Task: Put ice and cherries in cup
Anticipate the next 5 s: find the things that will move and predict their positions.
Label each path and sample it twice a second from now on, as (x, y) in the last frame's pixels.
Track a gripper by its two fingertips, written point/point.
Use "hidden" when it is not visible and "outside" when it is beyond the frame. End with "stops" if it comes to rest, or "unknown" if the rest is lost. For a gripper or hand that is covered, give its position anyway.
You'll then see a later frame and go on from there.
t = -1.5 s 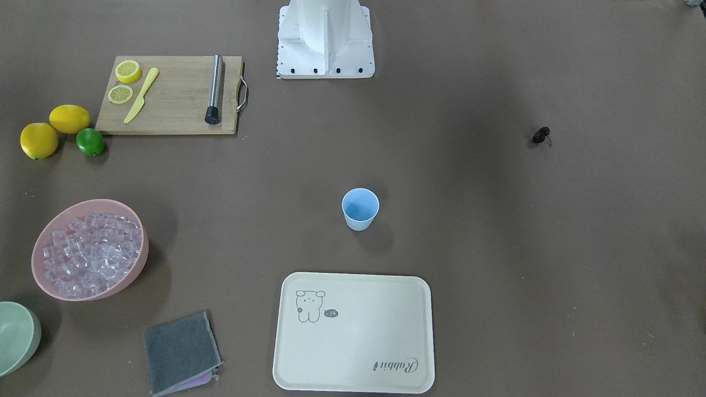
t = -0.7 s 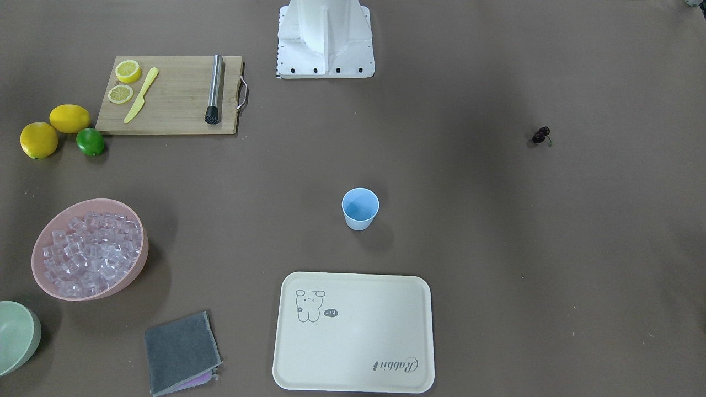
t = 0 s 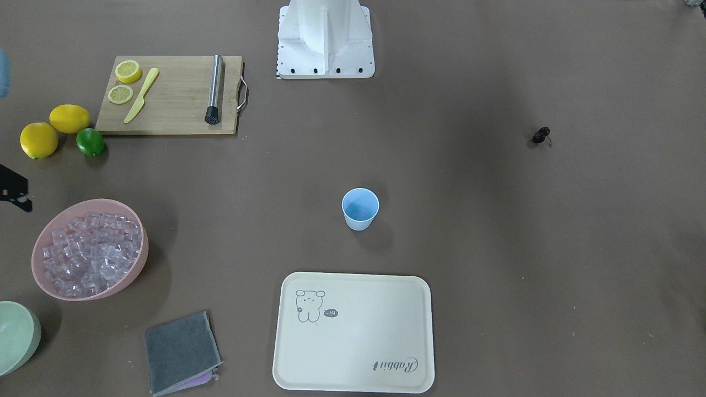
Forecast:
clear ice cube: (108, 266) (108, 265) (108, 264) (108, 264) (140, 260) (173, 256) hidden hidden hidden (360, 217) (360, 217)
robot's right gripper: (30, 210)/outside (100, 250)/(52, 269) (117, 255)/(80, 272) (123, 255)/(98, 267) (120, 263)/(103, 271) (168, 258)/(149, 265) (288, 225)/(271, 228) (379, 199)/(362, 199) (378, 197)/(362, 197) (384, 183)/(345, 185) (291, 202)/(250, 208)

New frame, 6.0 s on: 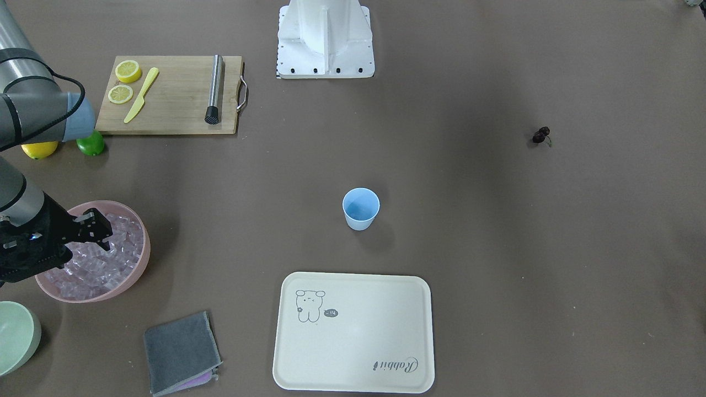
robot's right gripper: (109, 247)/(67, 265) (125, 242)/(87, 258) (122, 242)/(100, 251) (117, 246)/(112, 248) (122, 240)/(114, 242) (122, 242)/(91, 258) (131, 240)/(101, 256) (132, 246)/(104, 261) (120, 255)/(105, 263) (114, 254)/(99, 261) (219, 228)/(203, 233)

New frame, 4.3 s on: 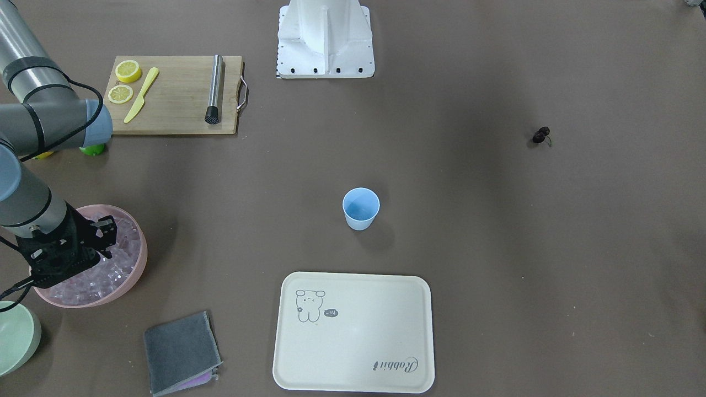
clear ice cube: (101, 257) hidden hidden hidden hidden (363, 213) stops
robot's right gripper: (111, 256)/(96, 263) (167, 242)/(150, 249) (311, 204)/(296, 207) (369, 182)/(356, 184) (371, 185)/(352, 188) (346, 194)/(303, 202) (212, 228)/(164, 244) (117, 250)/(67, 273) (106, 262)/(63, 284) (99, 265)/(55, 286) (93, 268)/(50, 287)

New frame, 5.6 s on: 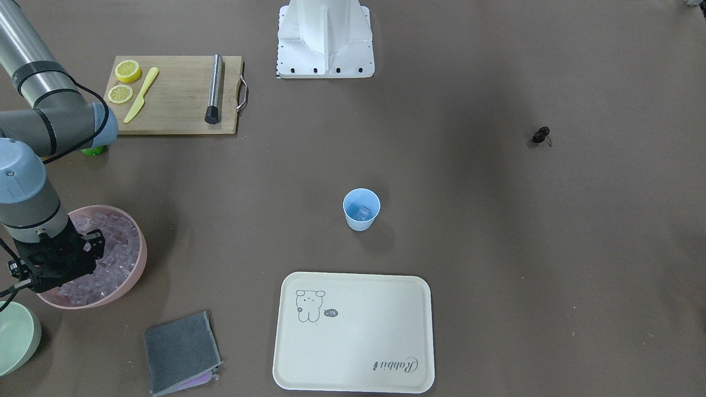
robot's right gripper: (92, 271)/(65, 284) (87, 273)/(81, 275) (93, 258)/(86, 261) (115, 238)/(77, 253) (116, 236)/(69, 255) (96, 235)/(47, 254) (95, 233)/(50, 249) (88, 234)/(57, 245) (88, 230)/(63, 239) (94, 226)/(68, 235) (109, 222)/(69, 236)

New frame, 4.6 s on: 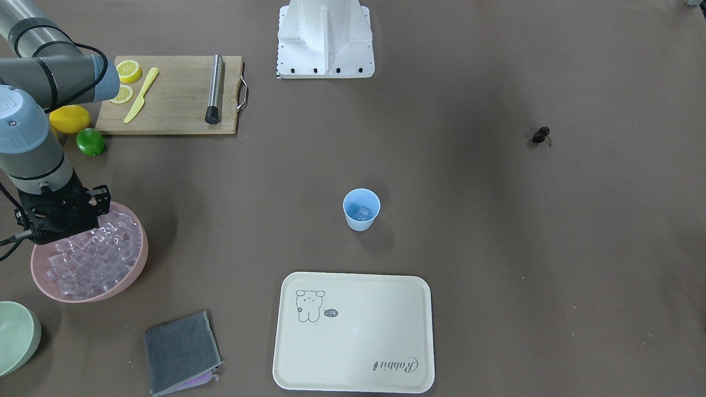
robot's right gripper: (97, 226)/(70, 235) (109, 222)/(69, 236) (99, 226)/(70, 237) (94, 230)/(66, 241) (93, 234)/(74, 242) (94, 239)/(76, 246) (88, 240)/(73, 245) (144, 233)/(128, 238) (292, 207)/(278, 209) (353, 204)/(340, 206) (364, 196)/(352, 198)

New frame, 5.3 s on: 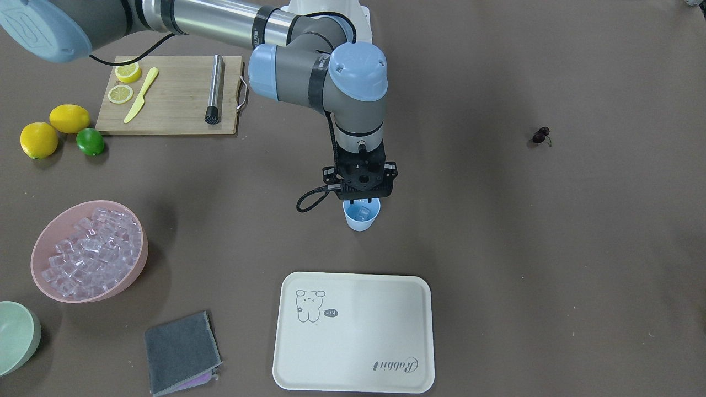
robot's left gripper: outside outside outside (691, 118)/(650, 111) (672, 119)/(637, 113) (648, 124)/(613, 118) (621, 135)/(585, 131) (581, 138)/(546, 137) (561, 140)/(530, 139) (551, 140)/(531, 139) (549, 140)/(530, 139)
robot's right gripper: (368, 196)/(352, 198) (362, 205)/(319, 210) (222, 217)/(174, 229) (71, 158)/(20, 176) outside outside outside outside stops

